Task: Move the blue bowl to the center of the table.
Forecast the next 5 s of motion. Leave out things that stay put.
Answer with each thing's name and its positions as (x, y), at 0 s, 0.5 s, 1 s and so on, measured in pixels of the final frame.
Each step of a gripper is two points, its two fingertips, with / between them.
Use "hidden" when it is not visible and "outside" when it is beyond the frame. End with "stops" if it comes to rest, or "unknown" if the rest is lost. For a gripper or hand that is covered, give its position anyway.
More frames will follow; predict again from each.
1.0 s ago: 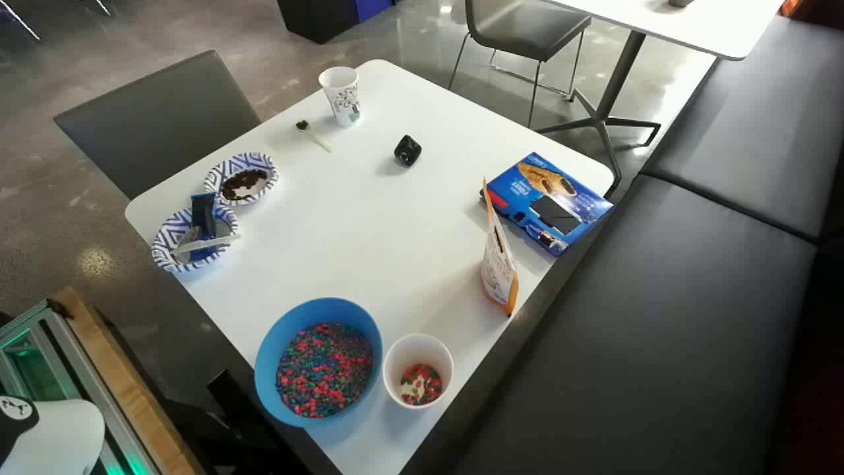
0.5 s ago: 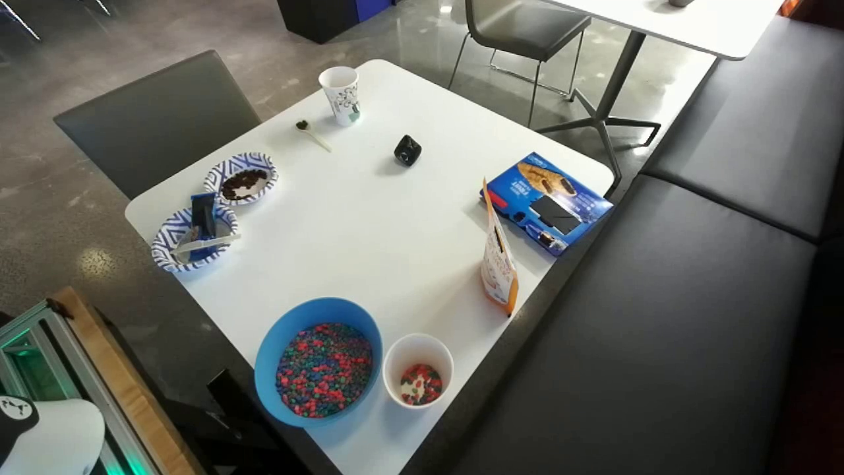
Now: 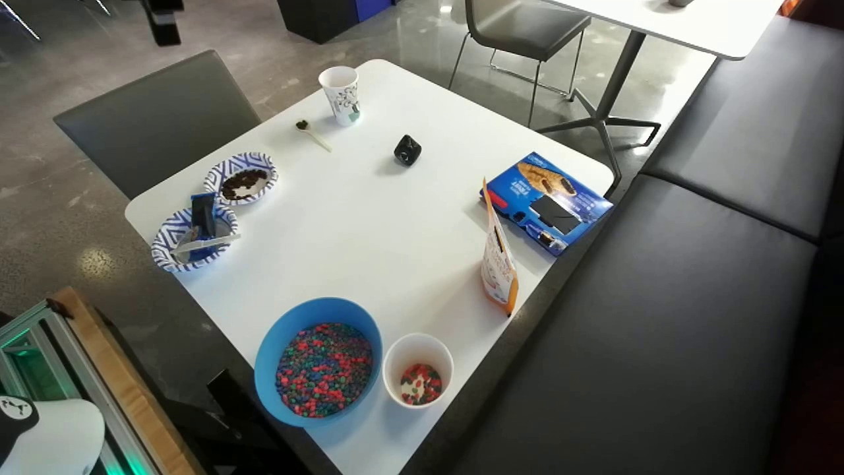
blue bowl of colorful beads: (319, 362) (319, 362) (319, 362) (319, 362) (319, 362) (319, 362) (319, 364) (319, 364) (320, 361) (327, 350) (344, 295)
gripper: (170, 45)/(134, 3) (238, 150)/(231, 103) (252, 254)/(270, 203) (257, 292)/(286, 239) (288, 294)/(314, 242) (323, 321)/(343, 282) (347, 315)/(355, 298) (353, 316)/(363, 292) (352, 325)/(358, 313) (350, 310)/(352, 308) (363, 262)/(364, 260)

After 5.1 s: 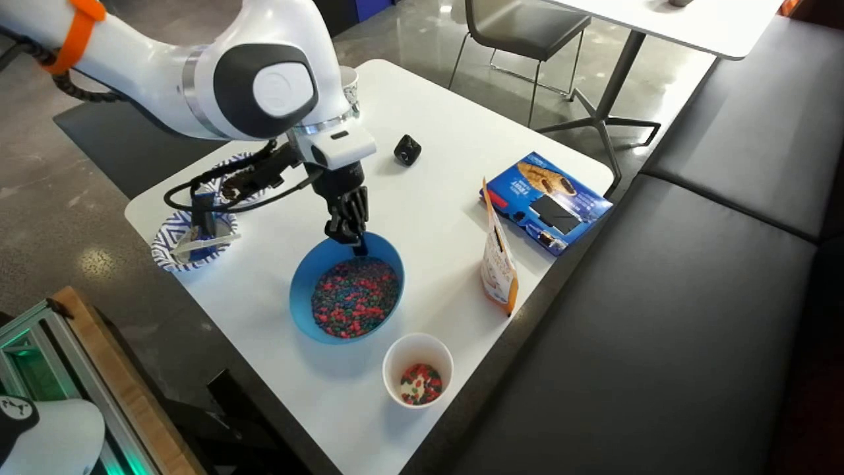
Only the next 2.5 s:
blue bowl of colorful beads: (347, 288) (350, 233) (362, 207) (360, 189) stops
gripper: (364, 254)/(364, 253) (359, 211)/(359, 210) (366, 193)/(365, 192) (354, 179)/(353, 179) (349, 181)/(348, 181) (347, 180)/(346, 180)

